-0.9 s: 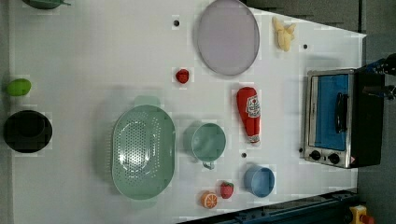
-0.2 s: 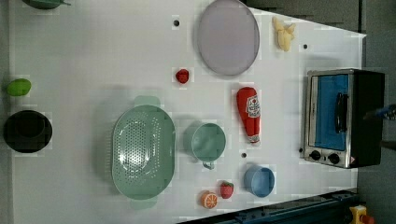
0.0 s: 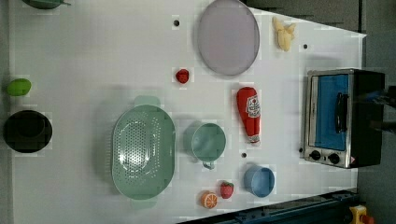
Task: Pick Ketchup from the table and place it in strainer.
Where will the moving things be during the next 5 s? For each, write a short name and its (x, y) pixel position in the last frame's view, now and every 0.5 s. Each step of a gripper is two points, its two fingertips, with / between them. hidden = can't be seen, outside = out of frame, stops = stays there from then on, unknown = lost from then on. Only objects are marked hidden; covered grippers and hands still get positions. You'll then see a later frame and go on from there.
red plush ketchup bottle: (249, 113) (249, 113) (249, 113) (249, 113) (248, 113) (279, 113) (308, 108) (266, 121) (198, 138) (159, 148) (140, 149)
black two-finger gripper: (357, 98)/(370, 125) (289, 109)/(310, 114) (266, 103)/(282, 106) (247, 108)/(261, 110) (239, 114)/(252, 114) (266, 114)/(281, 115) (292, 107)/(309, 110) (249, 121)/(267, 123) (181, 140)/(199, 142) (141, 148)/(159, 150) (139, 144)/(159, 146)

